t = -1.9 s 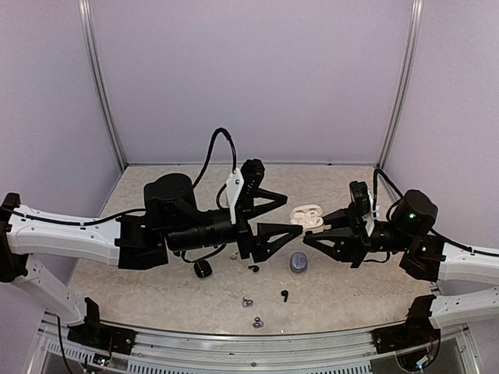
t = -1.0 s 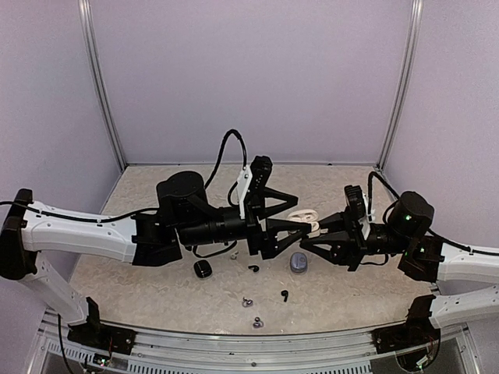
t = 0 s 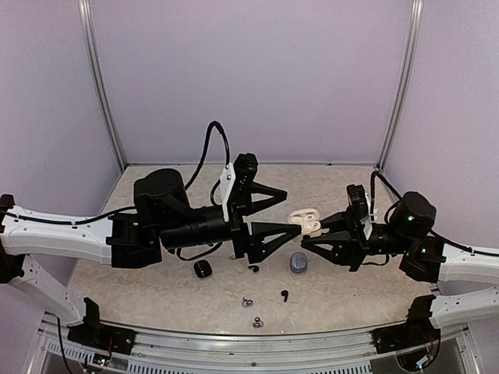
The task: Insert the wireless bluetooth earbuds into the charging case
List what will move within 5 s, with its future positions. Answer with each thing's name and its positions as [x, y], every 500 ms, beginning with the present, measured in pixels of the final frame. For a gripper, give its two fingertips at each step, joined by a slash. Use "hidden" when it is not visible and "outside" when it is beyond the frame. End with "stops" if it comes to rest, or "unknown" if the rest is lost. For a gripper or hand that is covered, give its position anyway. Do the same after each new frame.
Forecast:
white charging case: [305, 224] [305, 225] [305, 226] [304, 227] [304, 227] [304, 227] [303, 227] [306, 222] [311, 213] [308, 216] [306, 219]
robot's left gripper: [285, 195]/[299, 228] [282, 196]/[296, 226] [281, 194]/[296, 222] [281, 196]/[294, 227] [277, 201]/[289, 234] [279, 200]/[292, 231] [283, 200]/[296, 231] [283, 202]/[296, 238] [232, 203]/[250, 214] [223, 244]/[238, 252] [232, 259]/[247, 266]
robot's right gripper: [303, 243]/[301, 233] [303, 244]/[301, 234] [302, 244]/[301, 234] [302, 246]/[300, 236] [303, 245]/[301, 235] [303, 245]/[301, 235] [302, 246]/[300, 236] [304, 241]/[303, 231] [308, 228]/[309, 220] [305, 231]/[306, 224] [305, 233]/[306, 226]

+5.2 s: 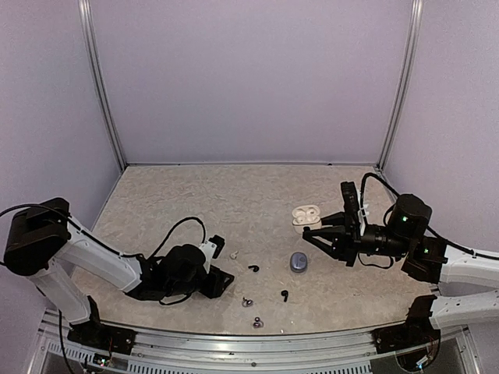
white charging case: [306, 220] [307, 221] [307, 221] [308, 221] [308, 221] [308, 220] [309, 219] [308, 222] [301, 229] [291, 240] [282, 252]
white earbud: [234, 255] [234, 255] [234, 255] [234, 255] [234, 255] [233, 254] [233, 254] [235, 252] [239, 245] [248, 240] [254, 240]
robot's left gripper: [219, 271]/[233, 278] [206, 265]/[219, 270] [215, 260]/[230, 269] [224, 257]/[237, 266] [227, 252]/[237, 259] [227, 253]/[235, 257] [230, 253]/[235, 256] [229, 254]/[233, 257] [235, 242]/[238, 247] [241, 242]/[244, 249] [253, 249]/[255, 257]
robot's right gripper: [305, 233]/[306, 226] [305, 234]/[306, 227] [305, 235]/[306, 228] [305, 236]/[306, 229] [306, 235]/[307, 228] [307, 234]/[308, 227] [307, 233]/[308, 226] [308, 233]/[310, 226] [303, 244]/[304, 236] [294, 252]/[295, 242] [282, 263]/[282, 253]

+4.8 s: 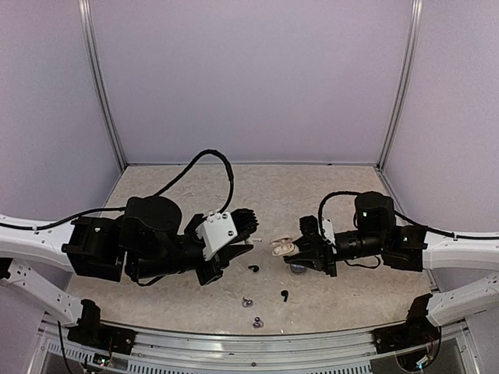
white charging case: [285, 248] [279, 256] hidden hidden hidden [275, 273] [278, 274] [287, 256] [296, 238] [306, 228] [311, 238]
white earbud: [254, 240] hidden hidden hidden hidden hidden hidden hidden hidden [300, 229] [305, 239]
robot's left gripper: [248, 239]/[251, 247] [256, 251]/[258, 259] [263, 261]/[264, 269] [266, 263]/[267, 271] [267, 266]/[267, 273] [271, 274]/[271, 281] [274, 272]/[273, 288] [271, 266]/[271, 293] [234, 194]/[255, 221] [223, 214]/[241, 227] [259, 238]/[269, 266]
robot's right gripper: [286, 260]/[286, 250] [280, 269]/[279, 260] [277, 279]/[276, 270] [276, 282]/[274, 274] [275, 284]/[273, 276] [276, 291]/[274, 283] [277, 293]/[274, 285] [276, 282]/[274, 273] [287, 257]/[286, 247] [309, 240]/[311, 232] [309, 255]/[309, 248]

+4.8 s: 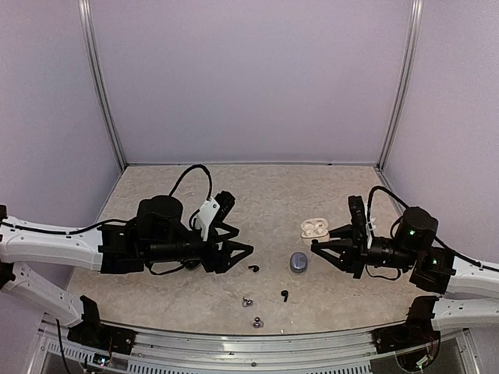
white charging case: [315, 231] [303, 252] [302, 256] [300, 224] [292, 203] [278, 208] [275, 211] [272, 213] stops
white earbud: [309, 232] [297, 254] hidden hidden hidden hidden hidden hidden hidden hidden hidden
robot's left gripper: [238, 232]/[252, 250] [284, 234]/[293, 269] [295, 246]/[298, 281] [269, 216]/[284, 259] [221, 186]/[251, 202] [204, 189]/[234, 200] [198, 194]/[228, 202] [193, 202]/[223, 206] [177, 229]/[206, 231] [167, 249]/[195, 250] [181, 256]/[203, 260]
robot's right gripper: [313, 246]/[314, 239] [304, 266]/[303, 259] [302, 266]/[301, 258] [301, 242]/[302, 236] [293, 213]/[296, 213] [277, 214]/[280, 214] [273, 219]/[279, 220] [275, 219]/[288, 222] [290, 197]/[310, 193] [318, 179]/[339, 168] [319, 190]/[336, 178]

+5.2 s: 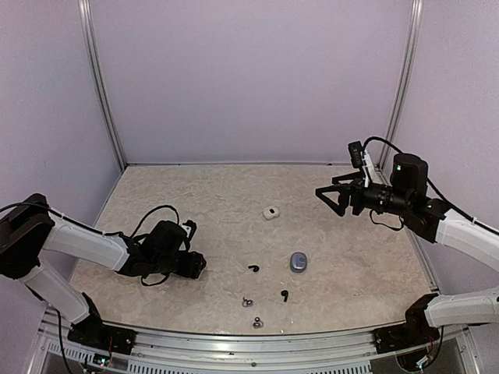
black charging case: [197, 263] [215, 258] [235, 248] hidden hidden hidden [271, 237] [271, 237] [272, 237] [273, 237] [276, 236]
robot's left gripper: [186, 258]/[205, 264] [204, 264]/[218, 272] [216, 264]/[227, 275] [250, 227]/[263, 245] [262, 235]/[272, 254] [262, 233]/[272, 252] [253, 228]/[270, 256] [254, 229]/[270, 258] [261, 233]/[272, 253] [263, 233]/[272, 251] [263, 232]/[272, 247]
robot's right gripper: [318, 191]/[334, 181] [313, 192]/[327, 185] [312, 208]/[318, 199] [294, 235]/[296, 227] [277, 249]/[278, 244] [270, 248]/[270, 246] [269, 246]/[269, 244] [270, 246]/[270, 244] [270, 247]/[270, 245] [270, 247]/[270, 244] [271, 243]/[271, 241]

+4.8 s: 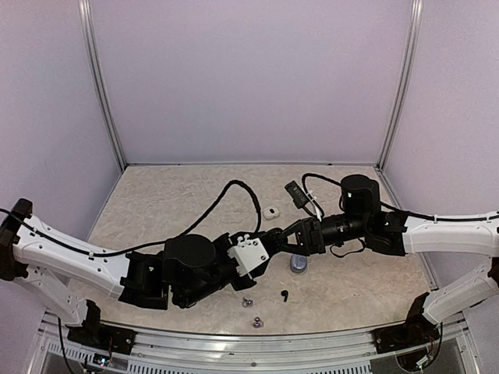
black charging case: [275, 238] [276, 233] [278, 233] [278, 234] [278, 233] [279, 230] [280, 228] [282, 229] [284, 230] [284, 234] [284, 237]
robot's left gripper: [263, 233]/[273, 250] [260, 225]/[275, 249] [265, 225]/[278, 248] [267, 229]/[279, 249] [266, 226]/[277, 245] [266, 222]/[279, 244] [258, 215]/[276, 246] [259, 213]/[275, 240] [257, 209]/[272, 233] [256, 202]/[270, 226] [269, 212]/[281, 237]
robot's right gripper: [270, 246]/[271, 243] [271, 240]/[272, 239] [273, 241]/[273, 239] [273, 242]/[273, 240] [273, 241]/[273, 239] [274, 239]/[274, 238] [282, 240]/[281, 235] [283, 243]/[282, 237] [284, 243]/[284, 237] [284, 249]/[283, 242] [284, 249]/[283, 242]

